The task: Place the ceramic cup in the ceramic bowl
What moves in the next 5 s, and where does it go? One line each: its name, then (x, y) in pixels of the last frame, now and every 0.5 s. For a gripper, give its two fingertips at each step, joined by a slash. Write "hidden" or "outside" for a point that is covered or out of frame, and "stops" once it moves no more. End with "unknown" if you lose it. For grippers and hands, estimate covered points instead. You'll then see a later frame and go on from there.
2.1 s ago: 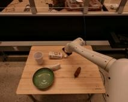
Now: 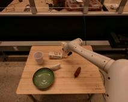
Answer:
small white cup: (39, 58) (39, 58) (39, 58) (39, 58) (39, 58) (39, 58) (39, 58) (39, 60) (40, 62) (40, 63) (40, 65)
robot's right gripper: (63, 55)/(60, 44) (61, 55)/(58, 43) (58, 54)/(54, 43) (55, 54)/(50, 43) (52, 55)/(42, 48) (50, 57)/(38, 52) (50, 58)/(38, 53) (50, 59)/(39, 54) (50, 59)/(38, 54) (49, 60)/(38, 55) (45, 59)/(40, 57)

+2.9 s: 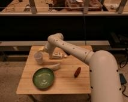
small white cup: (39, 58) (39, 60) (39, 61) (40, 63) (40, 65) (40, 67) (41, 68) (41, 70) (41, 72) (42, 74) (42, 76)
robot's right gripper: (50, 58)/(38, 53) (50, 59)/(39, 54) (50, 59)/(38, 54) (49, 60)/(38, 55) (46, 59)/(40, 57) (44, 58)/(40, 57) (42, 58)/(41, 58) (42, 63)/(41, 63) (45, 73)/(44, 72) (48, 77)/(41, 75) (51, 76)/(40, 73)

